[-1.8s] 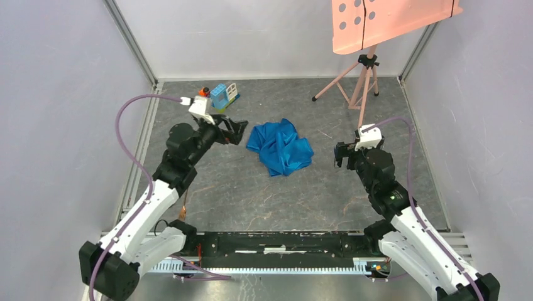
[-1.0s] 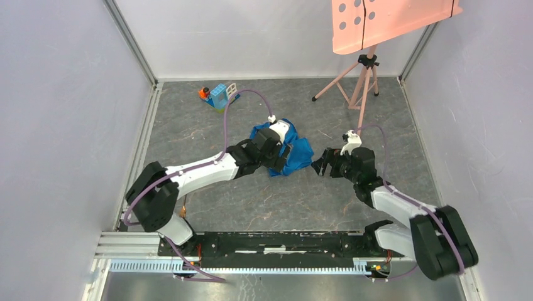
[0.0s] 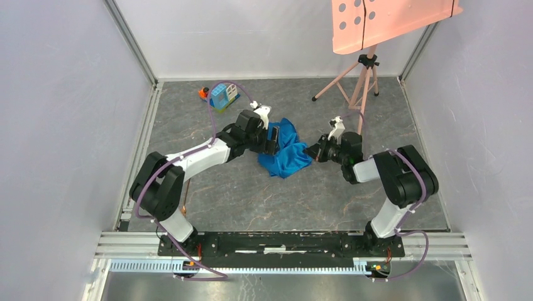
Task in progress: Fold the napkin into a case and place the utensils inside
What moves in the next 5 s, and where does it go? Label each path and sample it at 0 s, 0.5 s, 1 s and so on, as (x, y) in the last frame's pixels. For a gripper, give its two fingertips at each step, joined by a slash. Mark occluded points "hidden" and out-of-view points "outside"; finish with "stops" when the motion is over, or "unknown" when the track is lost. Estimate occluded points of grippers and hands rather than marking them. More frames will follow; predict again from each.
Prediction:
blue cloth napkin: (282, 149) (281, 150) (280, 112) (284, 149) (287, 167) (286, 169) (283, 169) (268, 170) stops
robot's left gripper: (262, 144)/(279, 148) (279, 136)/(286, 136) (251, 59)/(251, 59) (228, 161)/(229, 160) (220, 154)/(234, 146) (253, 142)/(270, 142) (239, 147)/(240, 147) (210, 149)/(223, 144) (249, 111)/(264, 114) (254, 120)/(266, 124) (251, 119)/(251, 119)
robot's right gripper: (303, 150)/(303, 150) (307, 158)/(307, 158) (323, 100)/(323, 100) (320, 174)/(320, 174) (321, 171)/(334, 170) (312, 160)/(324, 160) (314, 162)/(324, 162) (312, 157)/(324, 156) (307, 132)/(326, 129) (310, 124)/(324, 124) (318, 121)/(318, 121)

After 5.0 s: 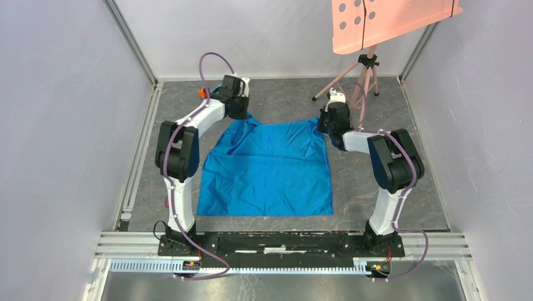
blue cloth napkin: (267, 170) (276, 165) (277, 166) (282, 172) (285, 179) stops
robot's left gripper: (246, 118)/(246, 118) (214, 103)/(231, 101) (228, 157)/(245, 153) (246, 186)/(264, 182) (231, 152)/(250, 143) (233, 144)/(250, 135) (222, 149)/(239, 138) stops
robot's right gripper: (320, 121)/(320, 121) (329, 115)/(340, 116) (303, 148)/(319, 145) (314, 176)/(330, 172) (308, 151)/(326, 148) (306, 129)/(324, 126) (324, 126)/(342, 125) (321, 127)/(333, 128) (320, 117)/(320, 117) (326, 123)/(336, 122) (317, 115)/(335, 115)

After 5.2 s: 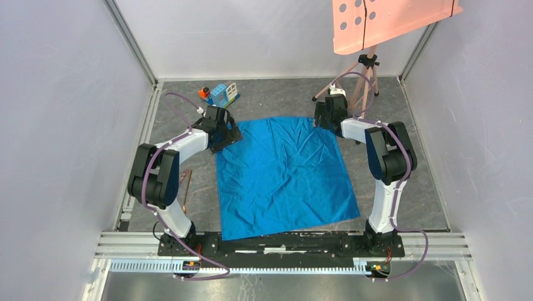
blue cloth napkin: (284, 176) (281, 177) (277, 180) (277, 180) (278, 180) (280, 178) (281, 176) (281, 175) (278, 167) (274, 161) (274, 161)
robot's left gripper: (222, 148)/(240, 139) (222, 150)/(240, 141) (222, 150)/(240, 141) (222, 151)/(240, 143) (220, 153)/(238, 144) (219, 149)/(238, 140) (220, 139)/(239, 131) (224, 141)/(241, 132) (225, 121)/(241, 112) (222, 127)/(239, 118) (195, 144)/(210, 130)
robot's right gripper: (318, 121)/(333, 123) (307, 130)/(307, 130) (293, 152)/(306, 146) (270, 165)/(283, 154) (277, 161)/(284, 156) (311, 106)/(328, 100) (296, 132)/(316, 124) (299, 152)/(318, 145) (302, 149)/(322, 144) (306, 148)/(327, 144) (328, 187)/(351, 190)

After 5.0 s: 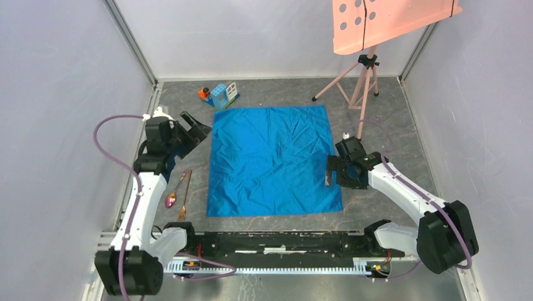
robot's left gripper: (196, 143)/(211, 129) (203, 167)/(217, 155) (203, 174)/(218, 161) (201, 183)/(218, 169) (208, 205)/(224, 194) (207, 216)/(216, 208) (206, 221)/(215, 211) (208, 219)/(215, 210) (209, 217)/(215, 210) (214, 207)/(214, 207) (205, 151)/(205, 151)
robot's right gripper: (328, 185)/(351, 187) (335, 203)/(347, 208) (336, 205)/(347, 210) (338, 207)/(344, 210) (341, 209)/(341, 209) (333, 204)/(333, 204) (330, 201)/(330, 201) (331, 200)/(331, 200) (331, 201)/(331, 201) (333, 201)/(333, 201) (340, 149)/(340, 149)

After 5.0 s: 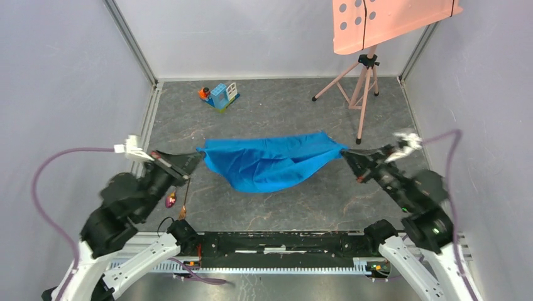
blue cloth napkin: (270, 160) (271, 171) (281, 174) (279, 174) (277, 173) (275, 177) (274, 178) (272, 179) stops
robot's left gripper: (205, 151)/(205, 151) (170, 117)/(170, 117) (213, 107)/(213, 107) (233, 108)/(233, 108) (222, 139)/(222, 139) (212, 176)/(212, 176) (210, 182)/(210, 182) (207, 185)/(207, 185) (207, 190)/(207, 190) (195, 191)/(203, 183) (213, 168)/(226, 157)
robot's right gripper: (341, 148)/(341, 148) (386, 123)/(386, 123) (349, 121)/(349, 121) (338, 112)/(338, 112) (329, 145)/(329, 145) (332, 181)/(332, 181) (331, 191)/(331, 191) (331, 196)/(331, 196) (330, 200)/(330, 200) (325, 204)/(332, 205) (319, 179)/(334, 178)

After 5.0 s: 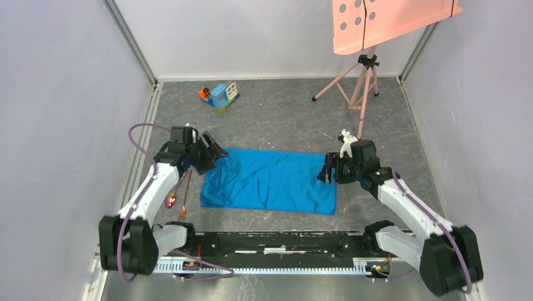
blue cloth napkin: (269, 180) (269, 180) (269, 175) (269, 167) stops
robot's left gripper: (215, 165)/(228, 155) (222, 150)/(232, 139) (216, 148)/(227, 136) (212, 146)/(226, 132) (208, 186)/(223, 171) (203, 192)/(216, 178) (201, 196)/(207, 187) (203, 194)/(205, 190) (196, 194)/(205, 182) (219, 146)/(230, 135) (212, 147)/(224, 133)
robot's right gripper: (318, 176)/(333, 175) (318, 158)/(330, 158) (318, 150)/(328, 149) (309, 145)/(325, 141) (315, 180)/(330, 177) (318, 179)/(333, 177) (318, 177)/(333, 175) (318, 177)/(332, 175) (312, 160)/(327, 158) (307, 139)/(321, 139) (316, 140)/(332, 140)

